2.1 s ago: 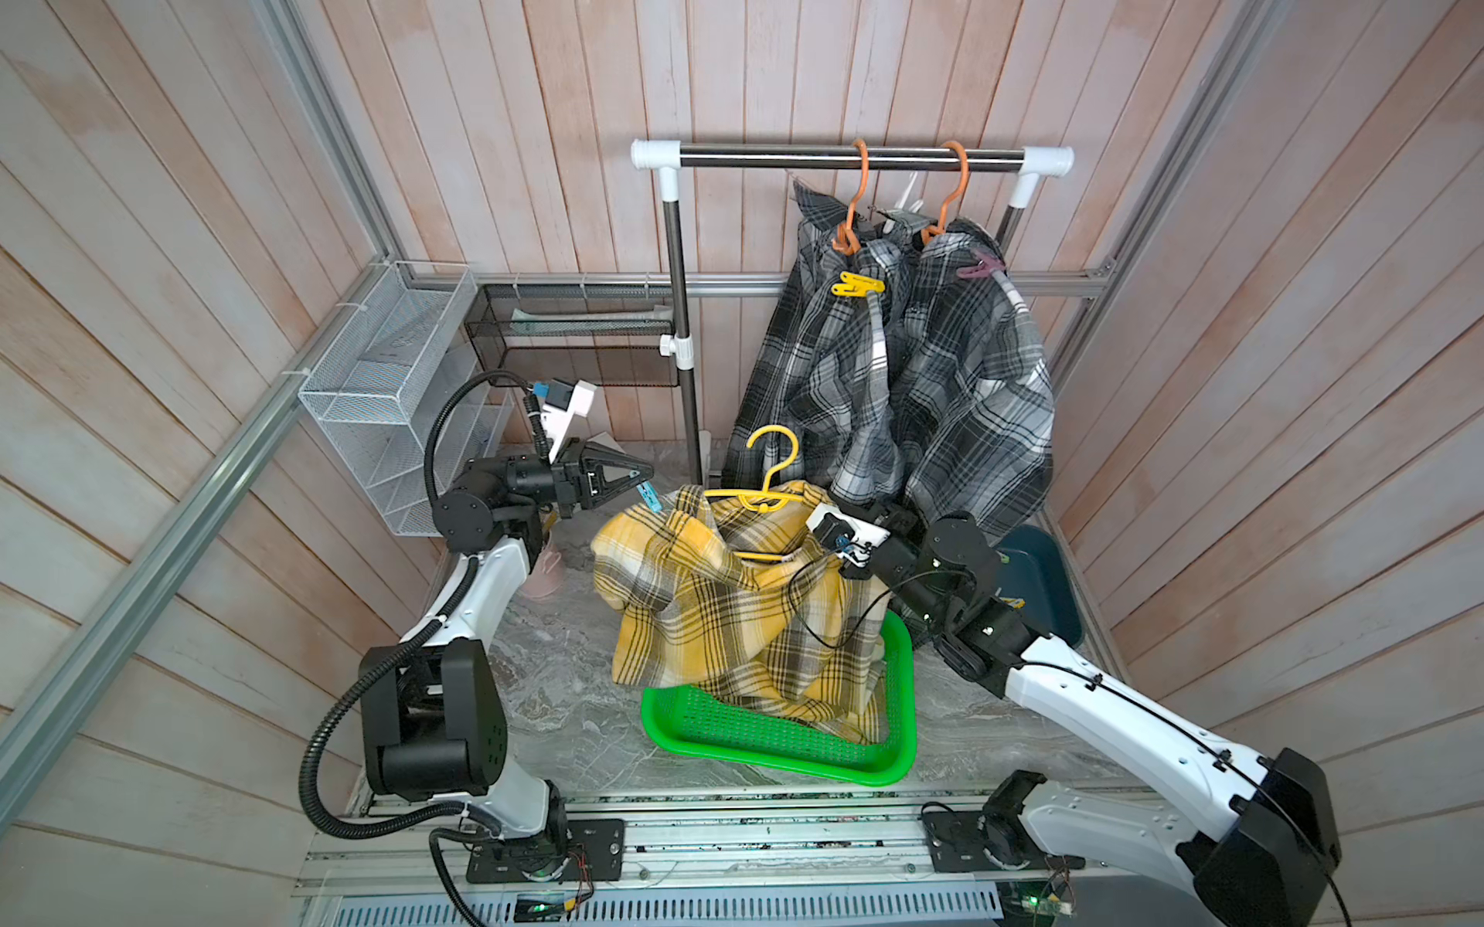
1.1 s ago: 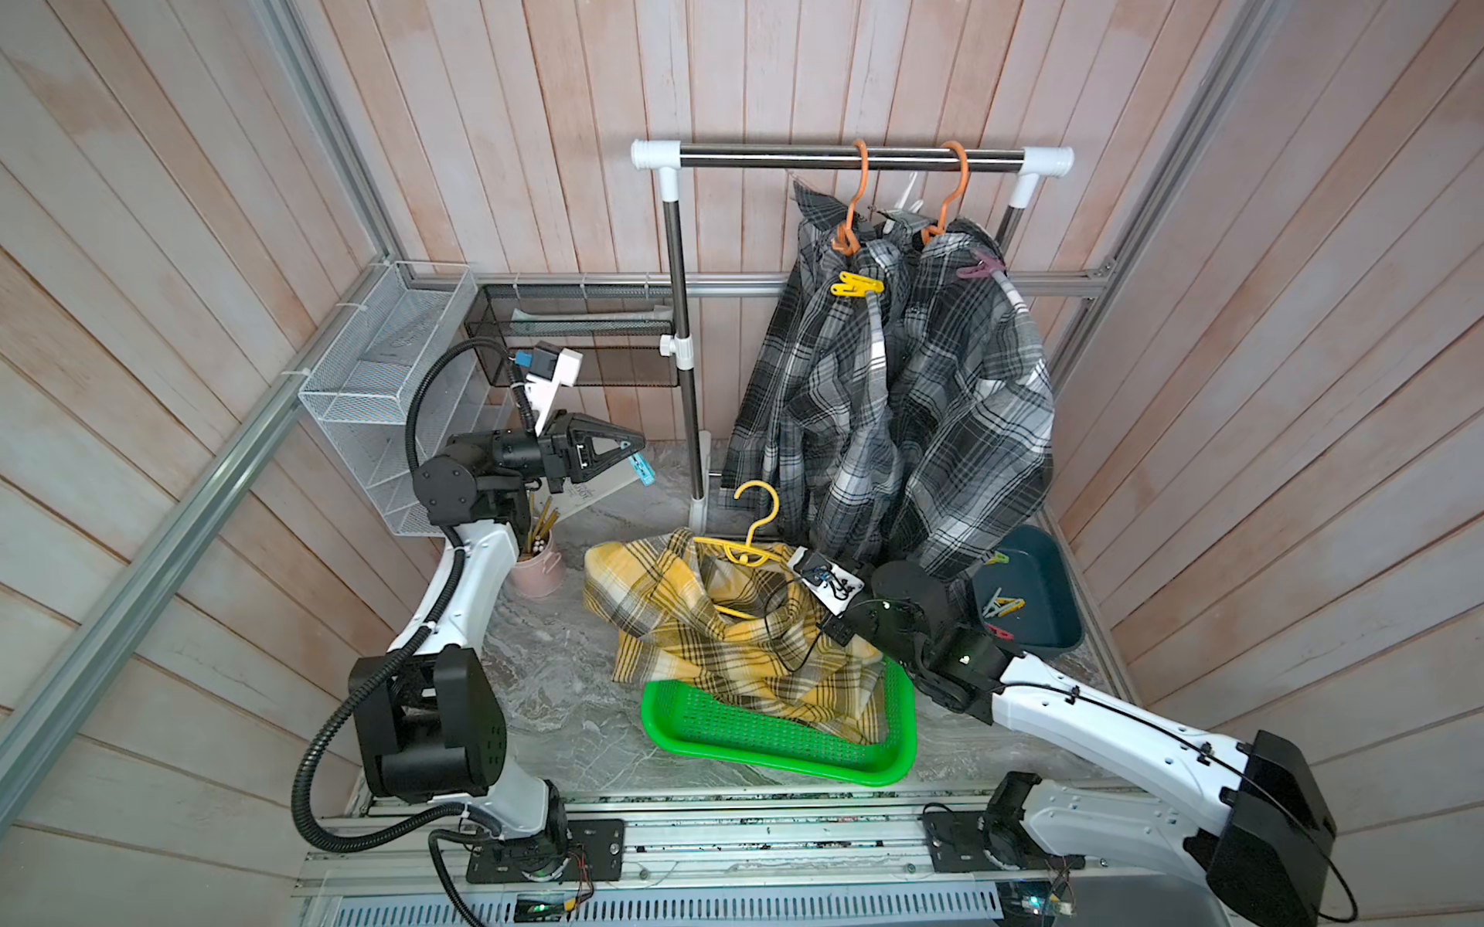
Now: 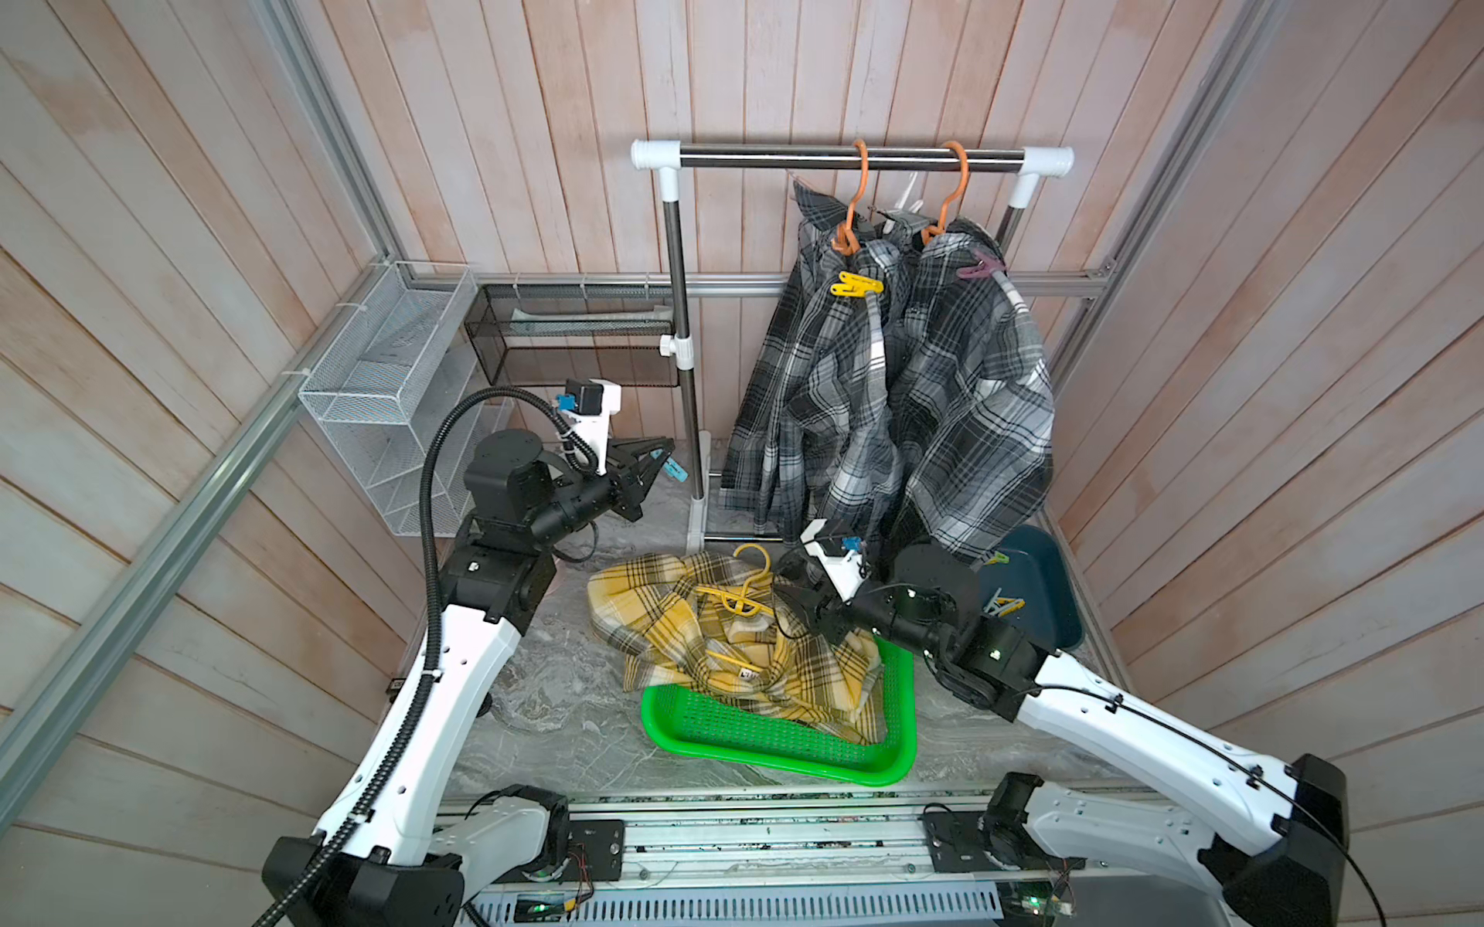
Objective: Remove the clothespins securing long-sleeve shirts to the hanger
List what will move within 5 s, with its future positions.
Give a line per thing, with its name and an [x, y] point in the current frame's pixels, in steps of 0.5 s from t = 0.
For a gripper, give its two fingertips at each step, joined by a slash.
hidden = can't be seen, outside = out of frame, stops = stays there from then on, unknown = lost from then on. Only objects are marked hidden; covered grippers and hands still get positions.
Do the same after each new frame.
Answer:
gray plaid shirt: [967, 417] [967, 417] [967, 417] [967, 417] [967, 417] [967, 417] [967, 417] [967, 417] [967, 417] [955, 415] [933, 412]
robot's left gripper: [668, 442]/[672, 445] [669, 447]/[674, 448] [676, 457]/[680, 459] [679, 456]/[684, 458] [681, 458]/[685, 460] [630, 448]/[672, 459] [576, 451]/[628, 464] [562, 441]/[610, 454] stops
robot's right gripper: [773, 584]/[798, 552] [713, 530]/[738, 501] [690, 503]/[709, 476] [677, 492]/[688, 474] [675, 484]/[679, 478] [702, 507]/[706, 501] [823, 566]/[830, 565] [951, 614]/[958, 617] [1019, 608]/[1026, 613] [1022, 578]/[1044, 596] [979, 510]/[1004, 515]

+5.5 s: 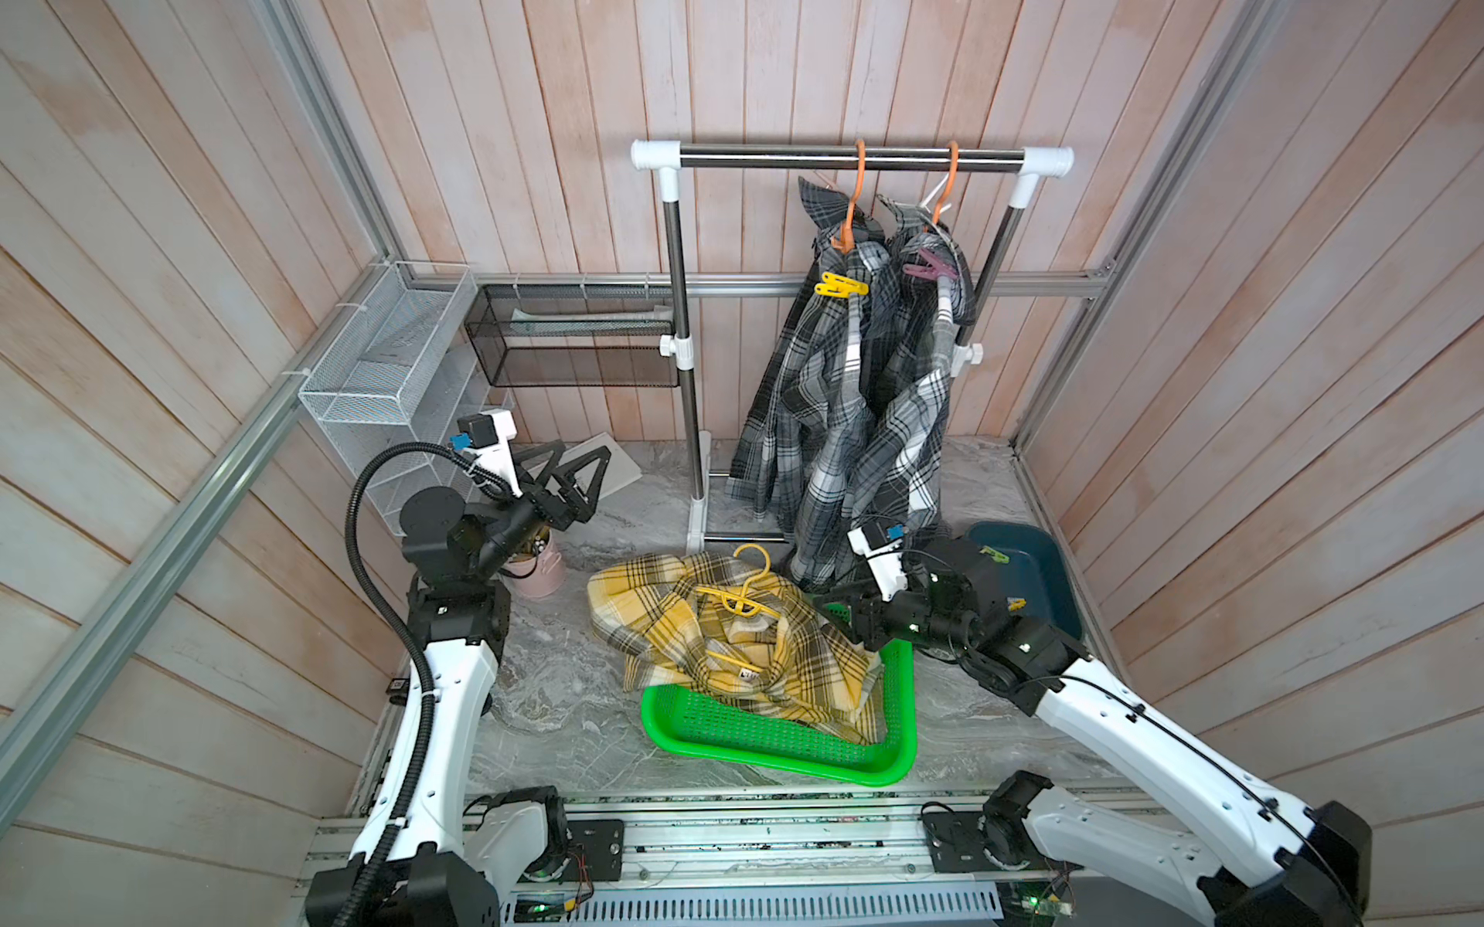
yellow plaid shirt: [740, 642] [740, 642] [740, 642] [740, 642] [740, 642] [740, 642] [744, 642] [751, 614] [756, 612] stops
yellow hanger: [730, 614] [730, 614] [730, 614] [730, 614] [729, 615] [728, 616] [735, 605] [763, 538] [770, 533] [776, 531] [787, 529]
robot's left gripper: [562, 443]/[606, 451] [559, 445]/[602, 452] [557, 449]/[598, 454] [557, 452]/[597, 457] [553, 455]/[592, 458] [551, 454]/[589, 458] [549, 459]/[585, 460] [578, 495]/[604, 499] [623, 525]/[647, 534] [633, 533]/[640, 536] [608, 516]/[608, 516]
robot's right gripper: [814, 601]/[830, 593] [772, 578]/[788, 574] [767, 555]/[779, 553] [750, 558]/[760, 555] [757, 554]/[773, 550] [739, 568]/[753, 564] [748, 545]/[750, 544] [785, 478]/[786, 476] [793, 474]/[794, 472] [801, 472]/[802, 470] [817, 472]/[818, 469]

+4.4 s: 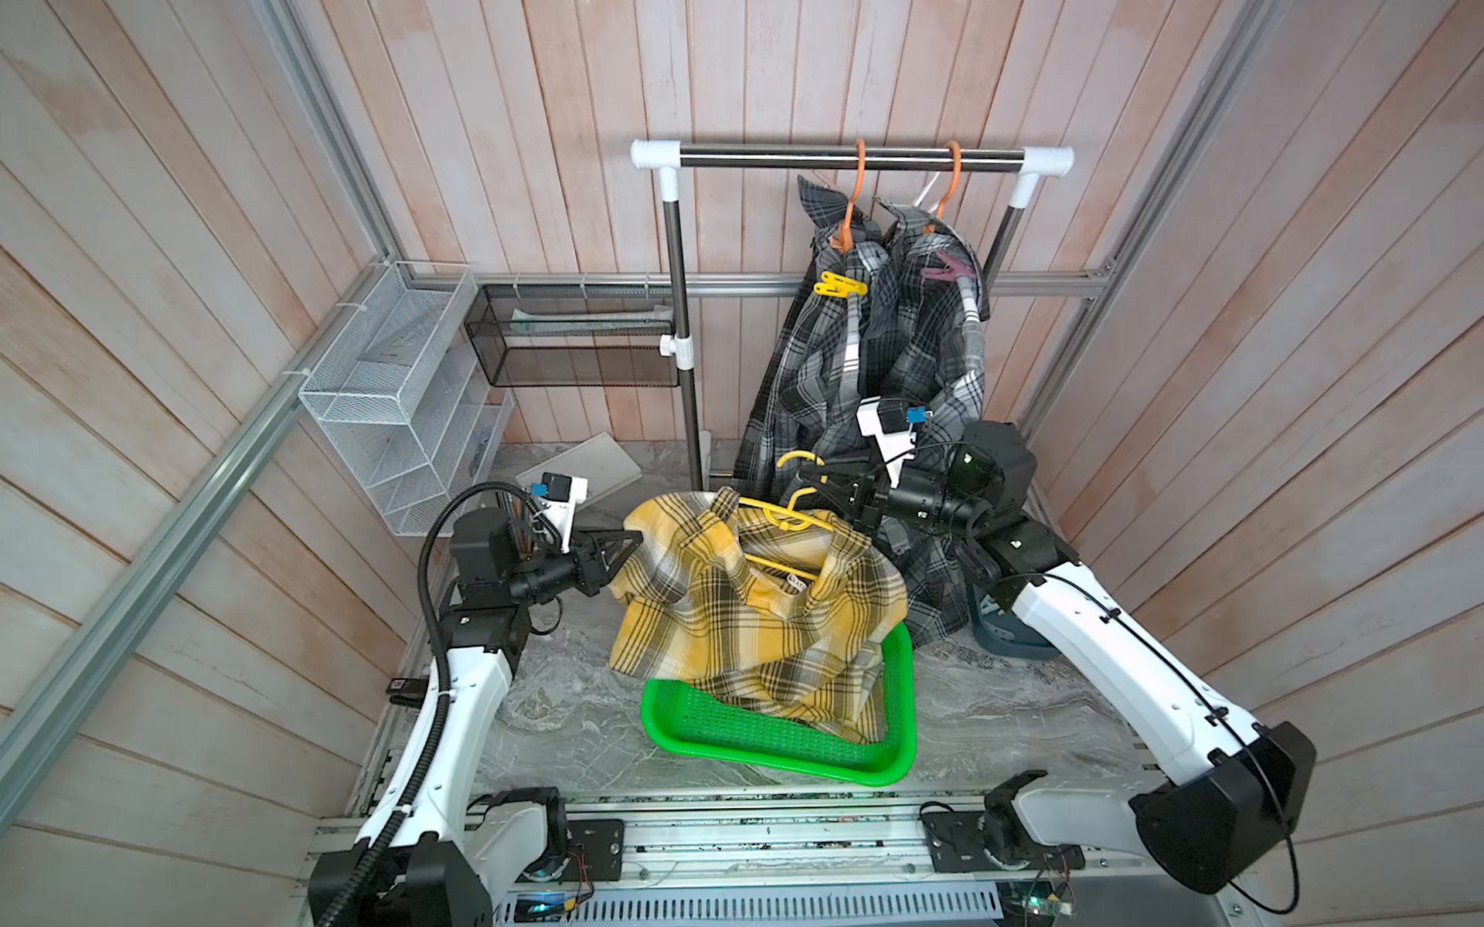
yellow plaid shirt: [758, 610] [761, 607] [765, 604] [776, 602] [783, 612] [782, 638] [781, 663] stops
yellow hanger: [774, 531] [784, 531] [800, 522] [823, 516] [824, 515] [795, 528] [768, 540] [747, 549] [726, 552] [698, 527] [660, 502]
robot's left gripper: [631, 533]/[641, 537] [623, 523]/[624, 523] [587, 519]/[587, 519] [593, 532]/[593, 532] [616, 546]/[617, 546] [695, 593]/[719, 607] [700, 521]/[720, 527] [706, 504]/[722, 499] [709, 497]/[719, 491] [694, 469]/[694, 468] [616, 435]/[615, 433]
robot's right gripper: [801, 472]/[802, 469] [813, 473]/[814, 470] [864, 469]/[865, 466] [901, 463]/[902, 461] [911, 464]/[912, 462] [837, 479]/[838, 477] [803, 483]/[805, 481] [784, 486]/[786, 484] [757, 520]/[759, 517] [758, 563]/[769, 527] [792, 573]/[801, 527]

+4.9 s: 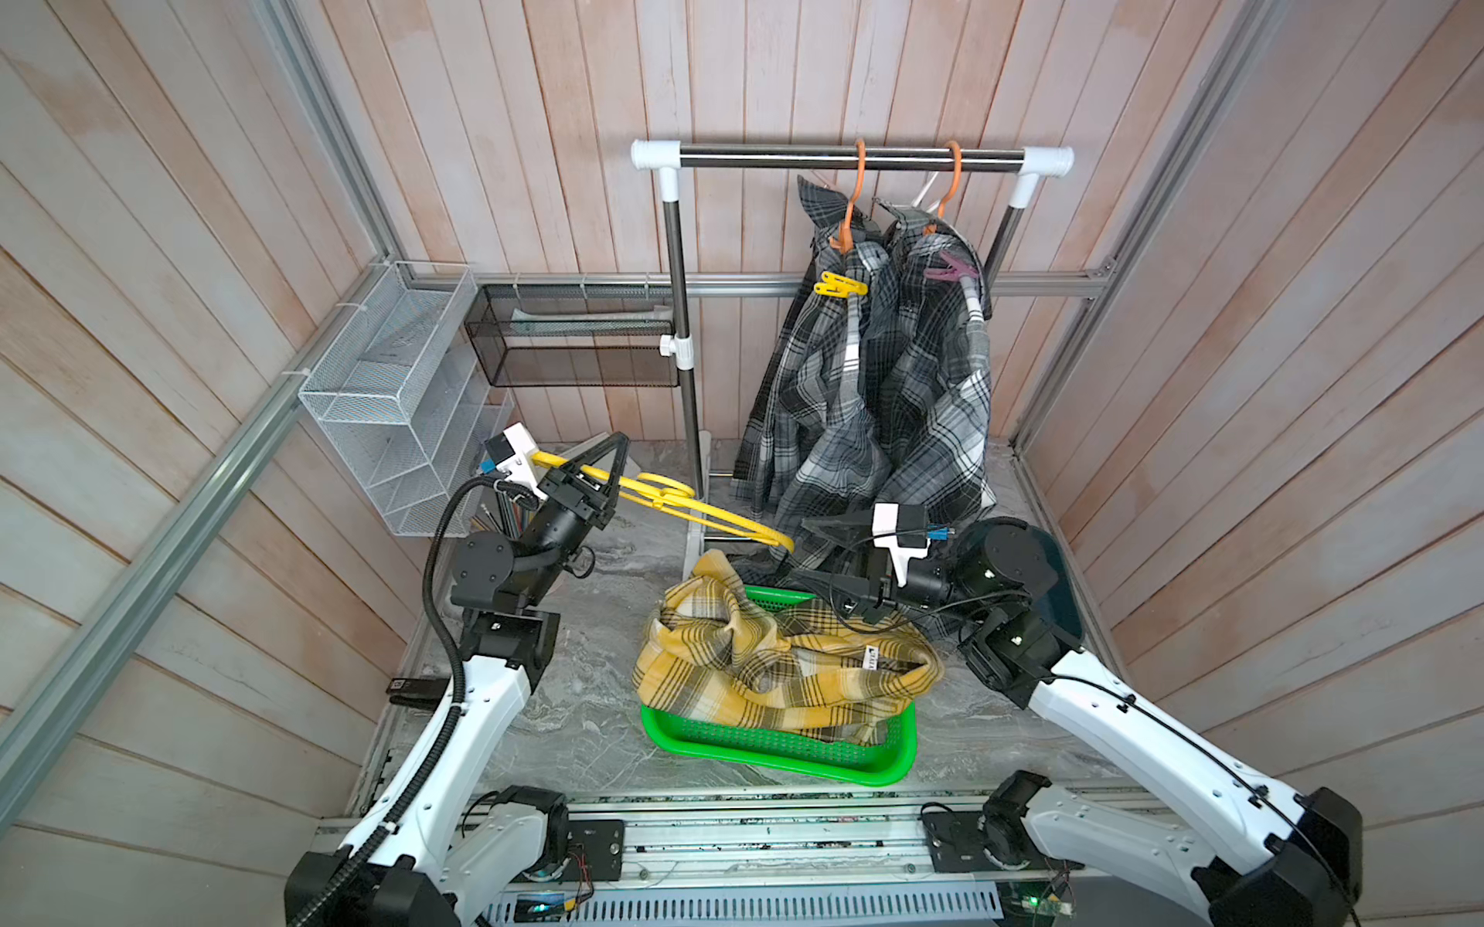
yellow hanger: [663, 503] [647, 498] [635, 494] [630, 491] [629, 480] [679, 418] [747, 368] [792, 313] [775, 278] [758, 243] [728, 248]
robot's left gripper: [624, 437]/[623, 436] [597, 432]/[595, 431] [591, 431]/[589, 429] [585, 428]/[583, 427] [591, 430]/[574, 418] [568, 424]/[564, 414] [495, 446]/[546, 439] [478, 477]/[541, 464] [484, 493]/[547, 478] [489, 498]/[551, 483] [522, 501]/[577, 491]
robot's right gripper: [792, 570]/[801, 525] [774, 570]/[776, 527] [759, 540]/[763, 501] [734, 529]/[738, 506] [727, 521]/[728, 513] [756, 475]/[761, 469] [811, 432]/[820, 428] [838, 370]/[848, 368] [814, 303]/[823, 301] [788, 301]/[796, 299] [760, 310]/[768, 307]

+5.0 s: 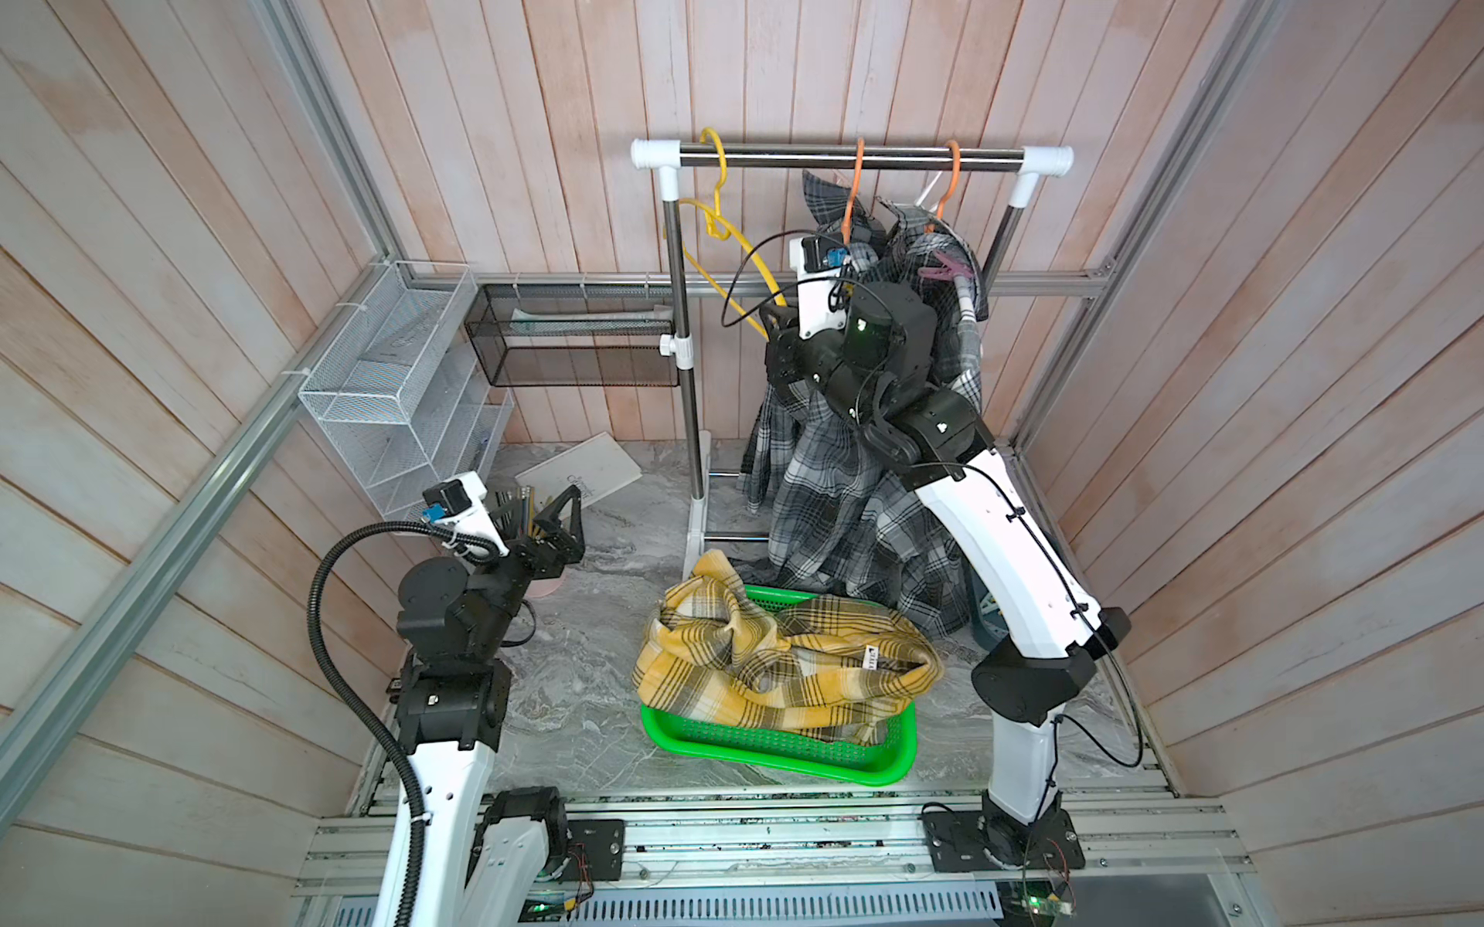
robot's left gripper: [522, 501]/[577, 491] [614, 545]/[650, 541] [729, 629]/[765, 632] [742, 658]/[783, 660] [722, 625]/[764, 623] [645, 544]/[688, 537] [644, 550]/[682, 538] [679, 534]/[711, 527] [708, 557]/[729, 556] [744, 583]/[745, 583] [743, 672]/[743, 672]
robot's right gripper: [760, 310]/[768, 307] [752, 390]/[794, 374] [803, 546]/[843, 534] [865, 611]/[904, 613] [871, 643]/[872, 644] [806, 647]/[806, 647] [787, 653]/[813, 652] [791, 542]/[829, 536] [789, 536]/[827, 527] [796, 528]/[834, 520] [802, 486]/[849, 472]

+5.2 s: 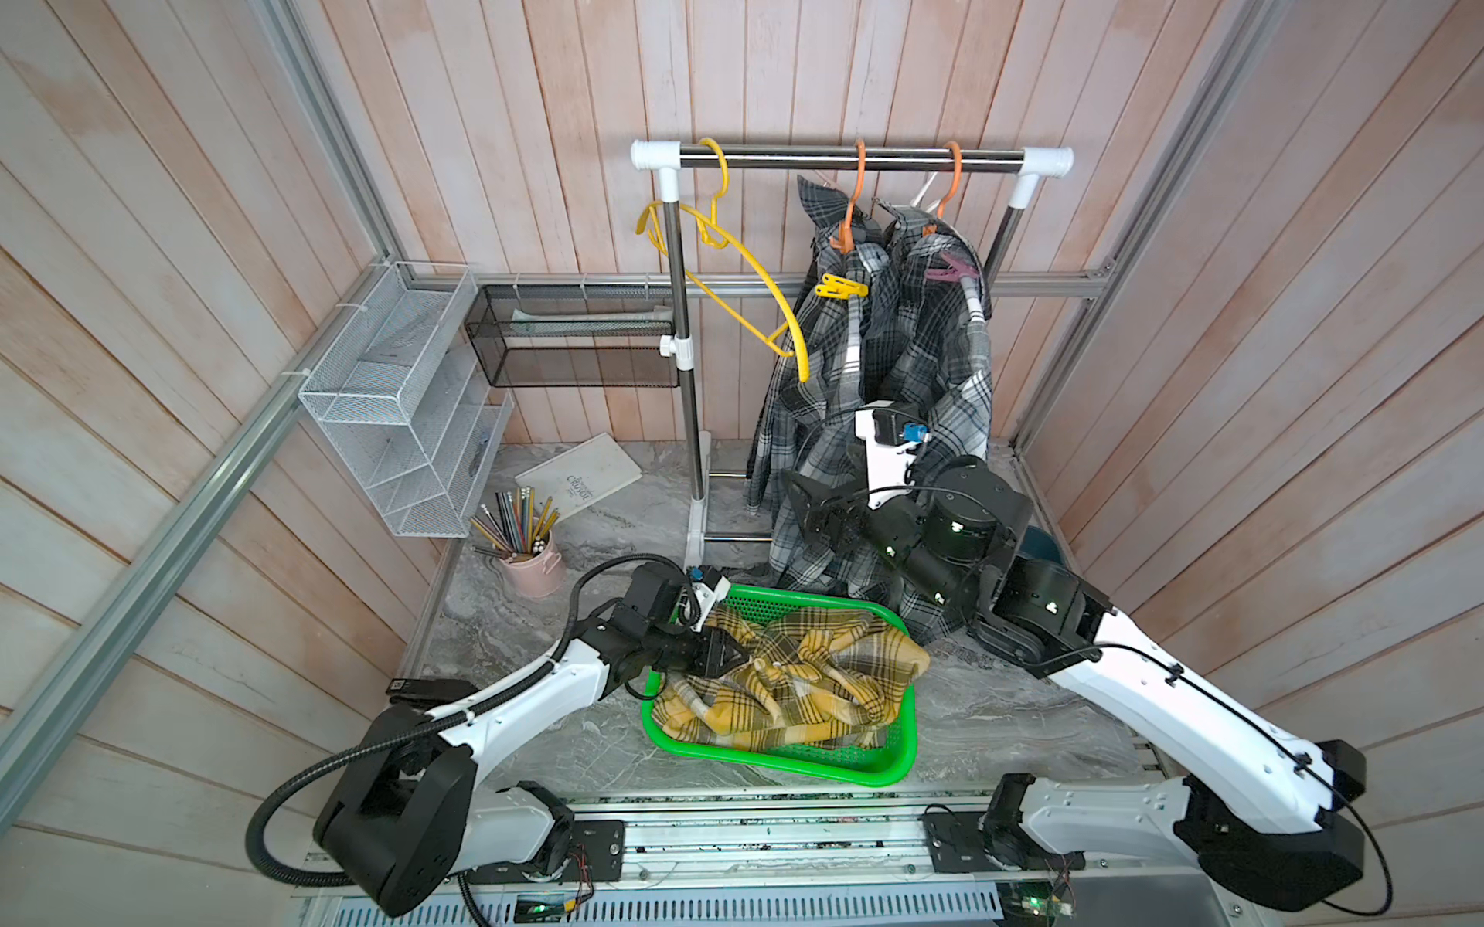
gray plaid shirt: [823, 403] [823, 403] [823, 403] [823, 403] [821, 401] [816, 403] [816, 401] [820, 397] [827, 393] [821, 423] [808, 468]
orange hanger: [846, 236] [846, 236] [846, 236] [846, 236] [841, 236] [838, 235] [840, 226] [846, 216] [858, 208] [844, 260] [826, 353]
yellow clothespin: [839, 287] [839, 287] [839, 287] [839, 287] [850, 286] [852, 283] [855, 274] [865, 263] [877, 259] [865, 312] [847, 393]
robot's left gripper: [733, 653]/[748, 656] [678, 575]/[728, 597] [629, 521]/[686, 542] [619, 513]/[677, 532] [618, 513]/[675, 530] [619, 513]/[675, 529] stops
robot's right gripper: [784, 471]/[845, 447] [808, 392]/[895, 369] [874, 312]/[930, 305] [830, 352]/[868, 347] [845, 335]/[861, 334] [845, 330]/[853, 329] [853, 316]/[860, 315] [862, 304]/[871, 302] [883, 294]/[892, 292] [873, 351]/[881, 349] [856, 425]/[864, 423]

